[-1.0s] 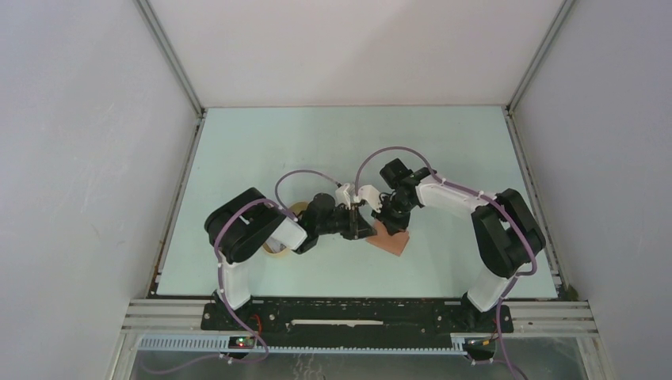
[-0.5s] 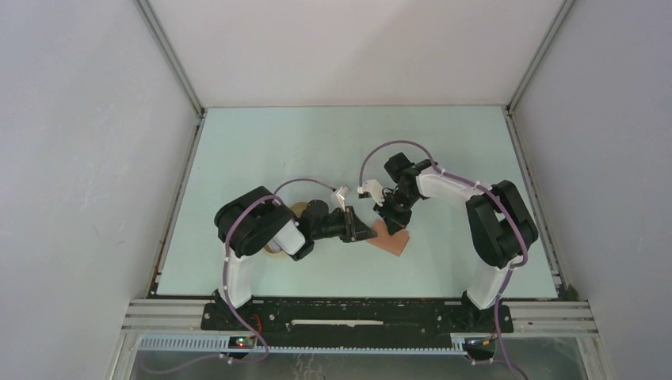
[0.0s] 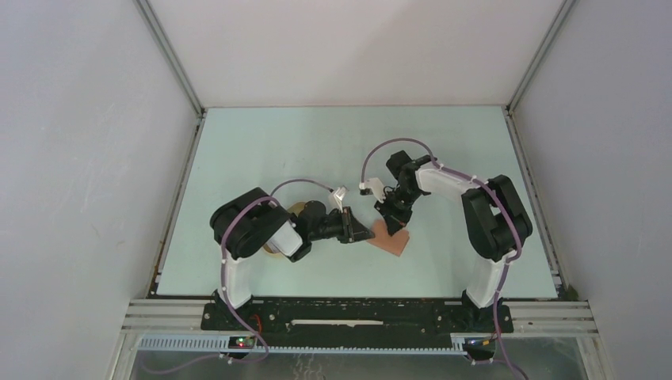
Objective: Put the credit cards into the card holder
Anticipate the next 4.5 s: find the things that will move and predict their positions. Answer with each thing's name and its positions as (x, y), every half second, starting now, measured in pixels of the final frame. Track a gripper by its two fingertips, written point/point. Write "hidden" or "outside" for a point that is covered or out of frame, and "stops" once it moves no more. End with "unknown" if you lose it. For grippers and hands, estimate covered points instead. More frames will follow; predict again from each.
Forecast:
robot's left gripper: (374, 234)/(374, 234) (364, 228)/(365, 228) (323, 204)/(341, 215) (283, 196)/(307, 205) (265, 191)/(288, 198) (262, 204)/(286, 213) stops
robot's right gripper: (390, 234)/(390, 234) (391, 228)/(394, 218) (421, 204)/(432, 182) (439, 193)/(463, 172) (446, 185)/(475, 169) stops

